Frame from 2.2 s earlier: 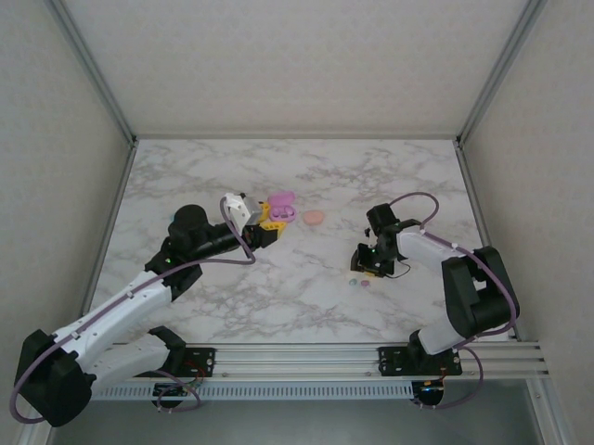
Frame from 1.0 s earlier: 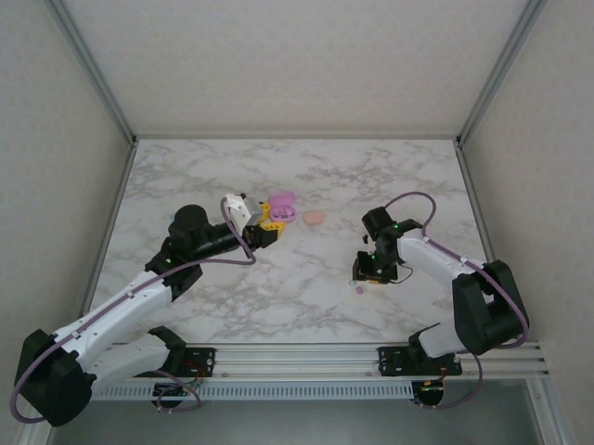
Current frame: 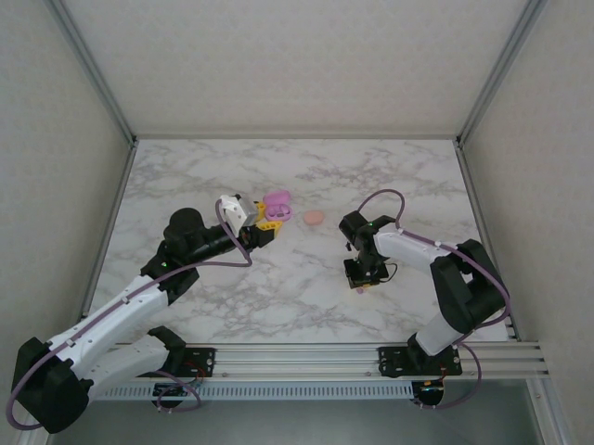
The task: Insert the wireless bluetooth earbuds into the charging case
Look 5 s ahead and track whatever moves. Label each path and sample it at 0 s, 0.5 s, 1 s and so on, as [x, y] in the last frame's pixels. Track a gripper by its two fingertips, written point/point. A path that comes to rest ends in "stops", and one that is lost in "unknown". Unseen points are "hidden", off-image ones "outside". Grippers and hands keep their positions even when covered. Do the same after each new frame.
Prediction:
purple charging case: [278, 206] [278, 206] [278, 206] [278, 206] [278, 206] [278, 206] [279, 206] [287, 209] [293, 209] stops
robot's left gripper: [273, 210]/[279, 220] [273, 211]/[279, 221] [273, 211]/[279, 221] [273, 211]/[279, 222] [273, 211]/[279, 222] [273, 211]/[279, 222] [273, 211]/[279, 222] [281, 211]/[287, 221] [290, 213]/[295, 223] stops
robot's right gripper: [354, 288]/[361, 287] [354, 289]/[360, 288] [354, 289]/[361, 288] [359, 286]/[367, 286] [359, 288]/[366, 287] [360, 289]/[366, 288] [362, 286]/[367, 286] [328, 228]/[332, 229] [297, 208]/[299, 209] [288, 205]/[291, 206] [289, 205]/[292, 207]

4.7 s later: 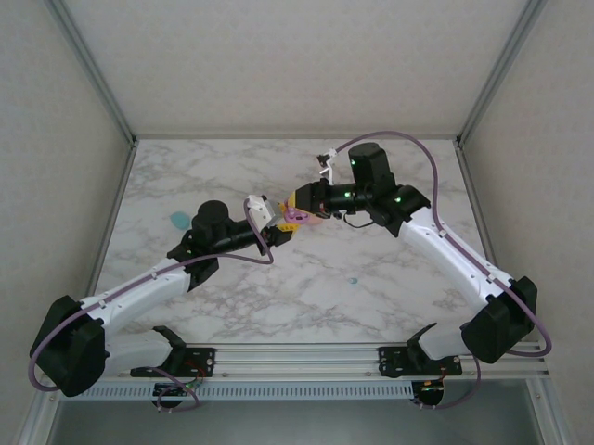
robot's left gripper: [293, 213]/[298, 223] [292, 210]/[298, 220] [292, 208]/[298, 218] [293, 209]/[298, 219] [293, 208]/[299, 218] [293, 208]/[299, 218] [293, 207]/[299, 218] [293, 209]/[299, 219] [292, 207]/[298, 217] [293, 202]/[299, 213] [293, 198]/[299, 209]
robot's right gripper: [288, 205]/[291, 206] [288, 205]/[291, 207] [287, 205]/[290, 206] [287, 207]/[292, 209] [286, 205]/[294, 208] [286, 205]/[294, 207] [289, 201]/[298, 203] [304, 176]/[317, 179] [294, 199]/[308, 201] [295, 198]/[301, 205] [294, 196]/[297, 203]

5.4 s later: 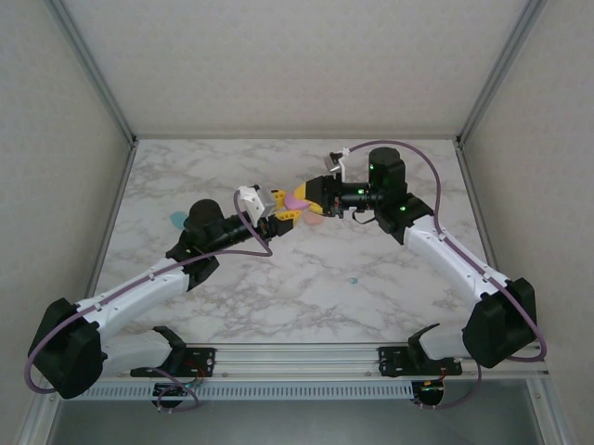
purple charging case: [296, 201] [303, 196] [307, 203] [310, 218] [313, 233] [316, 237] [319, 238] stops
robot's left gripper: [293, 199]/[299, 209] [284, 191]/[296, 208] [230, 140]/[254, 144] [222, 170]/[245, 167] [224, 160]/[248, 158] [210, 175]/[236, 172] [171, 213]/[192, 199] [161, 223]/[180, 208] [172, 222]/[186, 211] [177, 223]/[188, 213] [180, 224]/[190, 216]
robot's right gripper: [295, 198]/[297, 203] [300, 193]/[302, 198] [316, 191]/[320, 197] [316, 209]/[320, 214] [314, 228]/[318, 234] [318, 233]/[328, 241] [324, 224]/[339, 230] stops

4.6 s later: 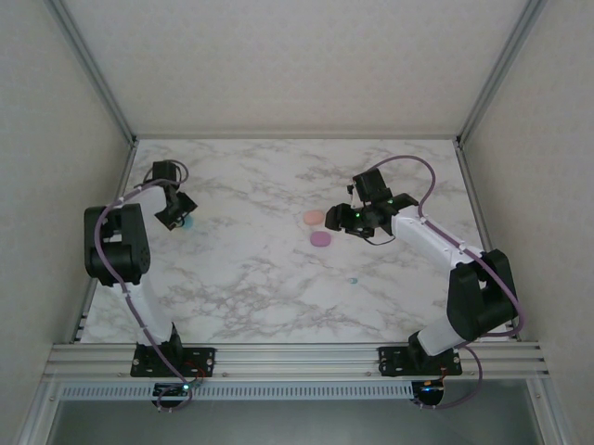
teal charging case: [184, 220] [187, 224] [210, 232] [215, 228] [220, 225] [220, 225] [237, 226] [289, 211] [300, 207] stops
robot's left gripper: [177, 223]/[190, 211] [181, 226]/[190, 218] [202, 234]/[208, 224] [214, 229]/[217, 217] [215, 228]/[217, 216] [215, 229]/[217, 217] [206, 229]/[218, 202] [193, 197]/[223, 192] [249, 202]/[265, 223] [283, 195]/[292, 223] [294, 202]/[298, 222]
robot's right gripper: [327, 225]/[343, 229] [324, 228]/[340, 232] [293, 233]/[305, 235] [248, 240]/[259, 238] [223, 226]/[233, 222] [219, 225]/[224, 223] [230, 229]/[234, 228] [294, 208]/[298, 209] [305, 199]/[307, 203] [301, 206]/[302, 210] [300, 206]/[300, 209]

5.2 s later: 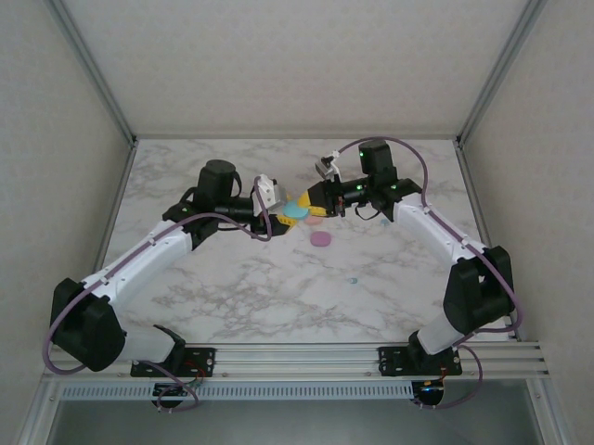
teal charging case: [296, 210] [295, 210] [294, 207] [292, 206] [290, 199] [289, 195] [289, 194] [288, 195] [287, 203] [287, 202] [285, 198]
robot's left gripper: [295, 208]/[297, 222] [292, 209]/[295, 221] [291, 207]/[294, 219] [288, 201]/[296, 221] [281, 189]/[289, 213] [286, 195]/[290, 208] [286, 191]/[291, 208] [288, 190]/[294, 207] [286, 201]/[290, 213] [285, 200]/[289, 213] [285, 190]/[291, 208]

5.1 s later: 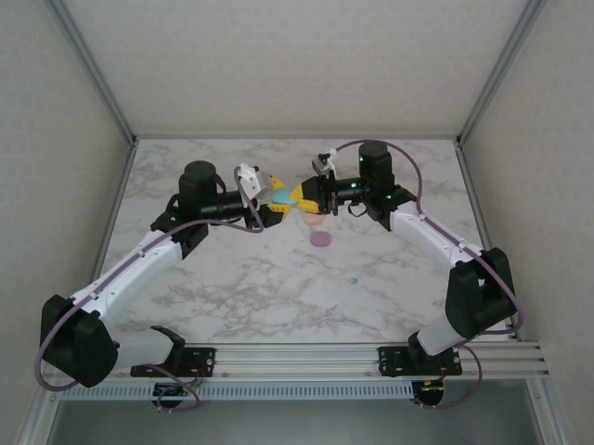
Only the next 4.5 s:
teal charging case: [285, 197] [286, 187] [286, 185] [286, 183] [287, 183] [290, 189] [297, 204] [306, 210] stops
robot's left gripper: [284, 188]/[290, 207] [285, 180]/[291, 199] [285, 180]/[291, 197] [285, 180]/[292, 198] [286, 181]/[292, 197] [288, 189]/[293, 201] [294, 206]/[297, 217] [304, 211]/[307, 223] [303, 209]/[307, 220] [303, 217]/[306, 228]
robot's right gripper: [292, 200]/[293, 204] [294, 190]/[294, 195] [294, 186]/[294, 191] [294, 186]/[294, 191] [294, 187]/[294, 191] [296, 190]/[297, 197] [313, 205]/[326, 200] [309, 223]/[321, 211] [311, 216]/[326, 205] [313, 200]/[332, 193]

